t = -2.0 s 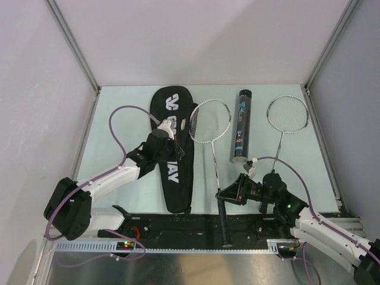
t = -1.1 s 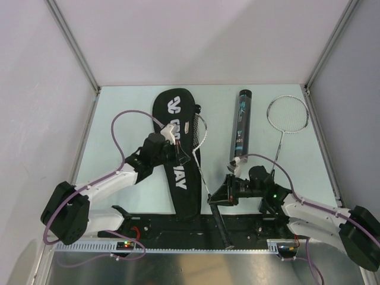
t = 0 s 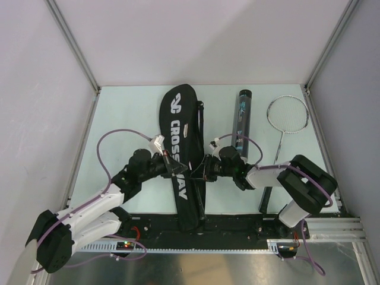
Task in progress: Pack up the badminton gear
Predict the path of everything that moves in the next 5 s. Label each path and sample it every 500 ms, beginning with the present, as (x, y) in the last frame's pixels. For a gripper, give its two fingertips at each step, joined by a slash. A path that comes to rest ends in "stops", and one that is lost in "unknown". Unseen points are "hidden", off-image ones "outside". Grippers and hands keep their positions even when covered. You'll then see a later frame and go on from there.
black racket bag: (185, 151) (186, 146) (184, 144) (184, 143) (181, 146) (181, 147) stops
white badminton racket: (280, 142) (280, 142) (280, 142) (280, 142) (280, 142) (280, 142) (280, 143) (283, 144) (286, 138) (282, 124) (234, 122)
robot's left gripper: (187, 167)/(187, 167) (185, 163)/(185, 163) (181, 168)/(187, 167) (183, 164)/(183, 164) (175, 164)/(175, 164) stops
robot's right gripper: (190, 176)/(191, 176) (184, 175)/(185, 176) (180, 174)/(182, 175) (180, 172)/(186, 172) (204, 154)/(216, 158) (258, 164)/(271, 173) (261, 177)/(274, 186) (260, 177)/(269, 183) (263, 177)/(265, 178) (265, 169)/(268, 170) (235, 172)/(238, 172)

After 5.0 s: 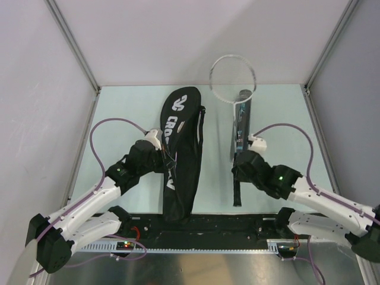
black racket bag: (181, 150) (181, 150) (179, 148) (178, 148) (180, 148) (179, 150) (172, 151) (169, 151) (170, 153) (169, 153) (166, 153)
white badminton racket: (235, 120) (226, 149) (224, 162) (216, 170) (202, 165) (184, 154) hidden hidden hidden hidden hidden
robot's left gripper: (175, 162)/(175, 162) (176, 160)/(176, 160) (176, 159)/(176, 159) (177, 157)/(177, 157) (182, 157)/(182, 157) (184, 163)/(184, 163) (181, 166)/(181, 166) (179, 165)/(179, 165) (180, 169)/(180, 169) stops
robot's right gripper: (235, 170)/(239, 170) (236, 197)/(239, 196) (244, 214)/(248, 213) (239, 220)/(243, 219) (223, 205)/(226, 203) (200, 186)/(203, 185) (188, 177)/(191, 176) (183, 179)/(188, 178) (182, 188)/(192, 185) (191, 195)/(196, 193) (184, 194)/(188, 193)

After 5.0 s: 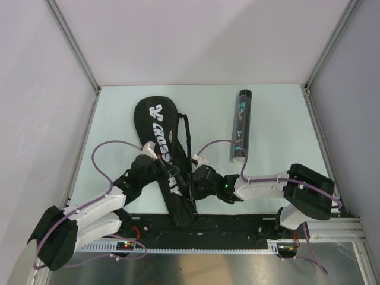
black racket bag: (166, 153) (167, 152) (168, 152) (168, 152) (168, 152) (170, 152) (171, 152) (173, 153) (177, 164) stops
robot's left gripper: (179, 169)/(179, 169) (178, 168)/(178, 168) (174, 166)/(182, 163) (162, 166)/(172, 161) (155, 166)/(166, 160) (149, 158)/(161, 151) (139, 130)/(150, 120) (127, 123)/(137, 111) (131, 132)/(140, 122) (134, 130)/(138, 126) (135, 132)/(141, 125)
robot's right gripper: (184, 194)/(188, 193) (179, 194)/(185, 194) (186, 182)/(201, 180) (182, 168)/(196, 167) (176, 166)/(186, 165) (186, 161)/(186, 161) (195, 157)/(195, 157) (188, 173)/(188, 173) (187, 181)/(187, 181) (184, 181)/(191, 172) (184, 174)/(189, 168)

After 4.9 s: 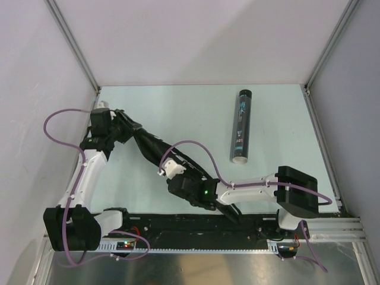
black racket bag: (177, 164) (179, 159) stops
robot's left gripper: (135, 132)/(140, 126) (129, 132)/(142, 124) (127, 125)/(135, 119) (139, 124)/(143, 120) (141, 120)/(143, 118) (142, 121)/(142, 121) (140, 122)/(143, 120) (139, 120)/(141, 118) (136, 120)/(139, 118) (139, 119)/(139, 119) (140, 118)/(140, 118)
robot's right gripper: (183, 176)/(191, 167) (188, 168)/(188, 168) stops

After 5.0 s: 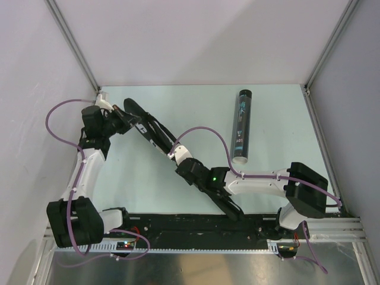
black racket bag: (179, 156) (179, 156) (179, 156) (179, 156) (178, 156) (177, 154) (175, 153) (172, 151) (170, 152) (170, 154) (164, 150)
robot's left gripper: (140, 118)/(140, 118) (137, 119)/(142, 115) (140, 119)/(143, 117) (142, 118)/(142, 118) (143, 124)/(143, 124) (146, 130)/(146, 130) (157, 142)/(157, 142) (167, 153)/(167, 153) (168, 153)/(168, 153) (168, 151)/(168, 151) (171, 153)/(171, 153)
robot's right gripper: (187, 169)/(187, 169) (187, 169)/(187, 169) (187, 169)/(187, 169) (187, 169)/(187, 169) (187, 169)/(187, 169) (187, 168)/(187, 168) (188, 164)/(188, 164) (186, 162)/(186, 162) (185, 169)/(196, 160) (212, 201)/(220, 193) (206, 189)/(206, 189)

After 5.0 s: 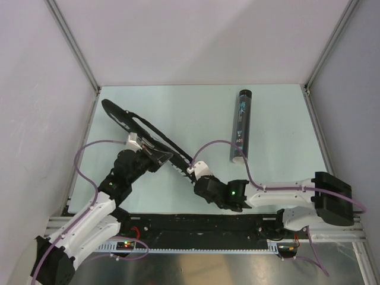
black racket bag: (163, 150) (146, 132) (154, 128) (159, 133) (159, 132) (160, 133) (162, 138) (159, 145) (158, 151) (160, 151) (165, 143)
robot's left gripper: (172, 154)/(172, 154) (180, 161)/(180, 161) (182, 162)/(182, 162) (162, 147)/(169, 140) (141, 147)/(149, 137) (137, 134)/(146, 124) (143, 117)/(155, 109) (149, 125)/(161, 118) (156, 136)/(167, 131) (159, 131)/(159, 131) (153, 127)/(153, 127)
robot's right gripper: (205, 188)/(205, 188) (192, 169)/(192, 169) (194, 177)/(206, 168) (202, 170)/(215, 163) (189, 166)/(199, 161) (191, 168)/(191, 168) (193, 170)/(193, 170) (184, 178)/(184, 178) (182, 181)/(182, 181) (184, 180)/(184, 179) (187, 167)/(196, 159)

